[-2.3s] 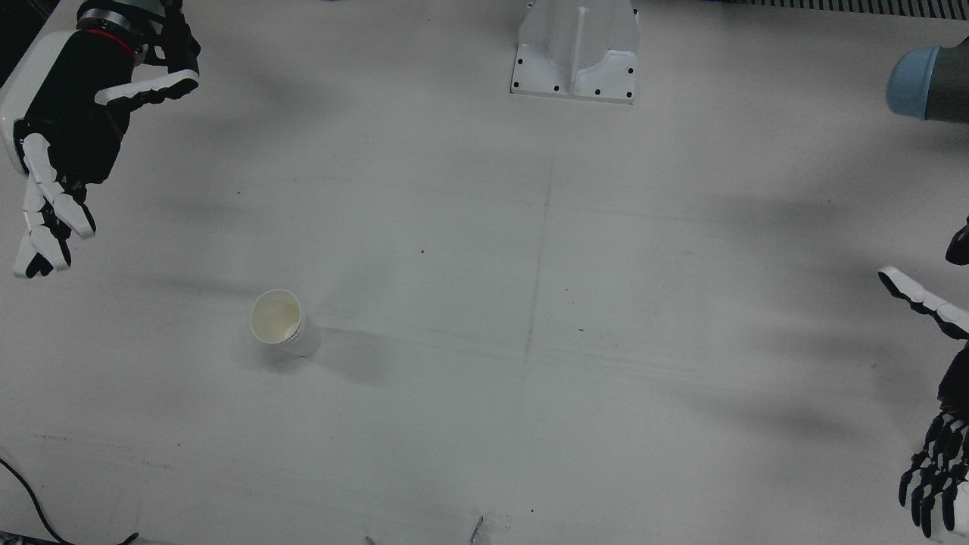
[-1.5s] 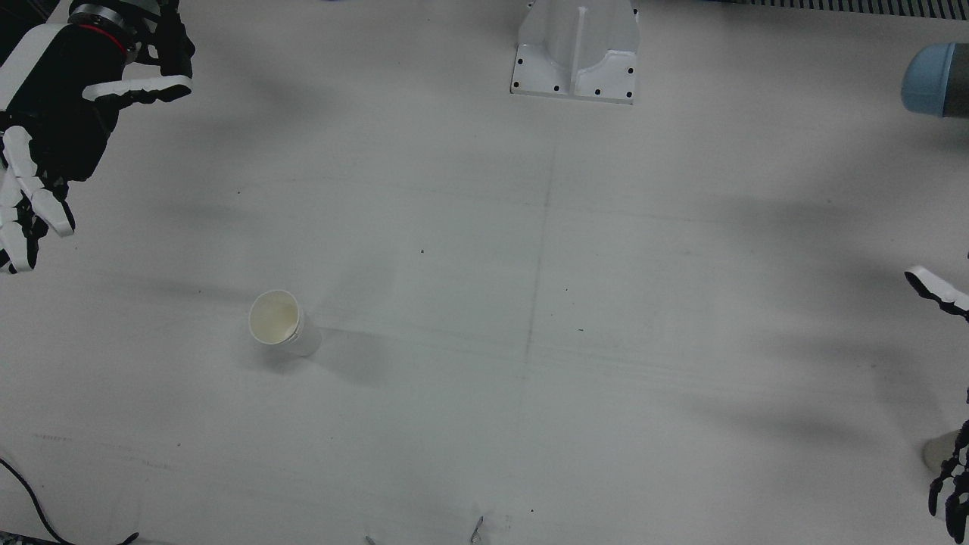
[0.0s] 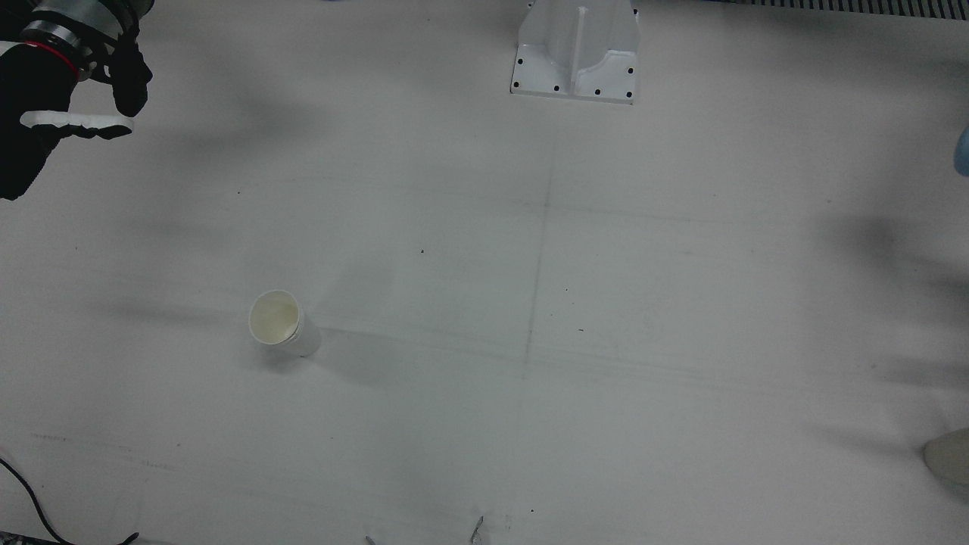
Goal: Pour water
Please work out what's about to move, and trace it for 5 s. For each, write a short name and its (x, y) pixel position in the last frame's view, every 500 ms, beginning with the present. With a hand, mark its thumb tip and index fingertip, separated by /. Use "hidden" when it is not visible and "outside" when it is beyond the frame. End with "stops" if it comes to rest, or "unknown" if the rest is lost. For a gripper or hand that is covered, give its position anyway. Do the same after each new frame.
left robot hand: (132, 129)/(0, 260) (145, 141)/(0, 275) (159, 153)/(0, 290) (165, 156)/(0, 296) (162, 153)/(0, 292) (159, 150)/(0, 287) (156, 147)/(0, 283) (156, 145)/(0, 282) stops
right robot hand: outside outside outside outside outside outside (954, 387)/(967, 512) (948, 386)/(967, 510) (939, 395)/(964, 508) (930, 404)/(959, 506) (923, 412)/(954, 503)

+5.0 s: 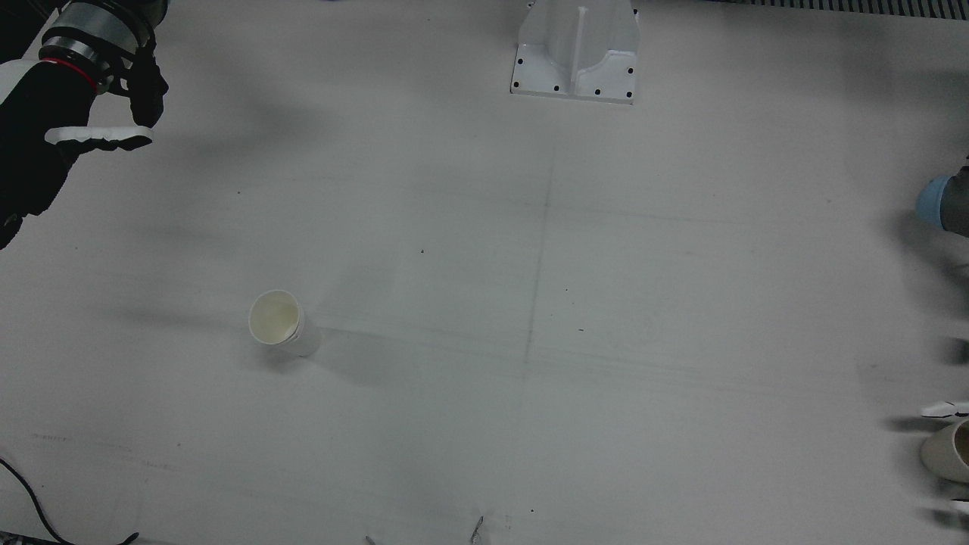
beige paper cup: (954, 451) (957, 448) (959, 444) (956, 439) (951, 434) (947, 428) (956, 427) stops
left robot hand: (151, 139)/(0, 279) (157, 139)/(3, 285) (162, 138)/(5, 292) (200, 172)/(62, 315) (249, 219)/(136, 345) (296, 263)/(208, 372) (302, 265)/(212, 370) (308, 274)/(221, 373) (315, 283)/(230, 378) (321, 291)/(244, 378) (331, 293)/(273, 359)
right robot hand: (922, 412)/(954, 504) (929, 414)/(961, 497) (937, 416)/(967, 489) (935, 412)/(966, 480) (929, 406)/(961, 471) (924, 400)/(957, 462) (933, 397)/(967, 459) (936, 396)/(967, 458) stops

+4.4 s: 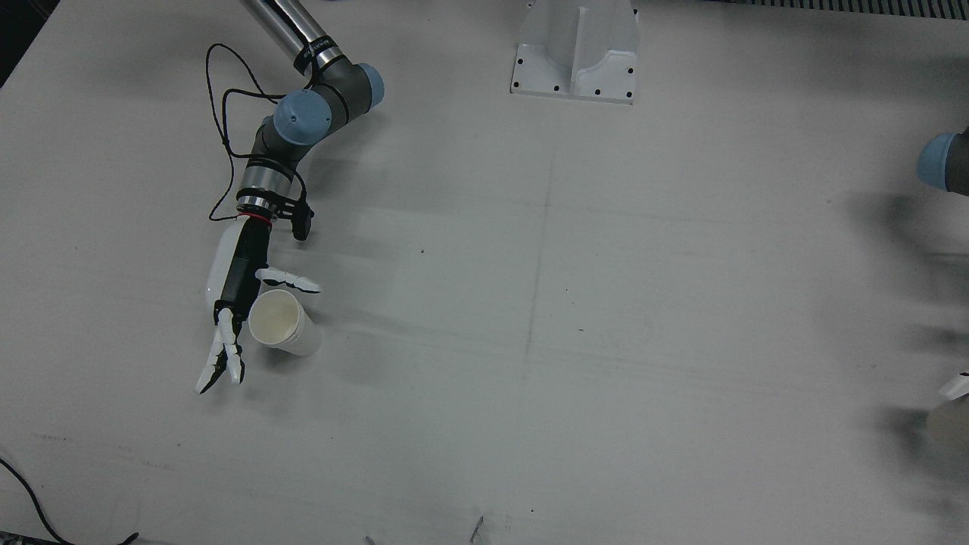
white ribbed paper cup: (283, 322) (288, 318) (293, 313) (284, 304) (271, 293) (258, 282) (324, 245) (407, 201) (448, 176) (406, 185) (364, 194)
beige paper cup: (961, 424) (961, 424) (961, 424) (859, 389) (722, 342) (585, 295) (549, 274) (535, 258) (544, 264) (600, 309) (656, 355)
left robot hand: (319, 291)/(238, 381) (329, 293)/(267, 363) (338, 295)/(296, 344) (335, 289)/(293, 333) (327, 282)/(280, 326) (319, 274)/(267, 318) (366, 229)/(342, 282) (424, 175)/(436, 241) (447, 141)/(482, 217) (399, 145)/(433, 227) (351, 149)/(384, 236)
right robot hand: (940, 394)/(967, 457) (940, 393)/(967, 457) (940, 392)/(967, 457) (838, 357)/(858, 419) (701, 310)/(709, 368) (564, 263)/(560, 317) (533, 241)/(521, 294) (526, 224)/(506, 278) (536, 229)/(515, 285) (580, 274)/(571, 334) (625, 320)/(627, 383)

